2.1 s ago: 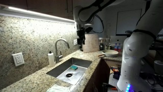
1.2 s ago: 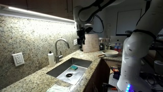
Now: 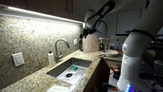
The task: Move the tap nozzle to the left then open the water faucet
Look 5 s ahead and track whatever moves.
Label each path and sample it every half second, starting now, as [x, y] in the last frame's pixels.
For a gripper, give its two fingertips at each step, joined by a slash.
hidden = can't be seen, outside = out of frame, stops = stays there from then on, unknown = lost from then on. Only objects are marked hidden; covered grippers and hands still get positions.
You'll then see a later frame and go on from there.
gripper: [85, 39]/[81, 41] [83, 39]/[78, 41] [82, 39]/[78, 41] [83, 41]/[78, 42] [82, 40]/[77, 42] [83, 42]/[78, 44] [82, 47]/[77, 48] [78, 49]/[72, 50] [78, 49]/[72, 50] [79, 49]/[74, 50] [80, 46]/[75, 46]

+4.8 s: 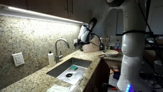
curved steel faucet spout: [61, 45] [61, 45] [61, 45] [60, 45] [57, 46] stops
gripper: [81, 47]/[76, 48] [79, 45]/[73, 45] [74, 48]/[68, 48] [70, 49]/[65, 49] [66, 51]/[60, 52] [67, 52]/[62, 53] [76, 49]/[71, 50] [78, 48]/[73, 50] [78, 48]/[73, 50] [72, 49]/[67, 50] [69, 47]/[64, 48]

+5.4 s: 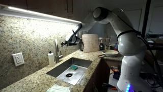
gripper: [67, 46]/[62, 47] [66, 48]/[62, 48] [70, 48]/[66, 49] [68, 48]/[63, 49] [67, 48]/[63, 49] [66, 48]/[62, 49] [65, 49]/[61, 50] [65, 50]/[61, 51] [64, 50]/[60, 51] [64, 50]/[60, 51] [65, 50]/[61, 51]

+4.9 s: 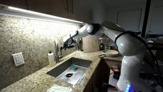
gripper: [65, 50]/[61, 51] [63, 50]/[60, 51] [60, 49]/[56, 49] [62, 48]/[58, 48] [67, 47]/[63, 47] [71, 51]/[66, 51] [75, 52]/[71, 53] [77, 53]/[72, 54] [82, 59]/[78, 61] [86, 58]/[82, 60] [88, 52]/[84, 55]

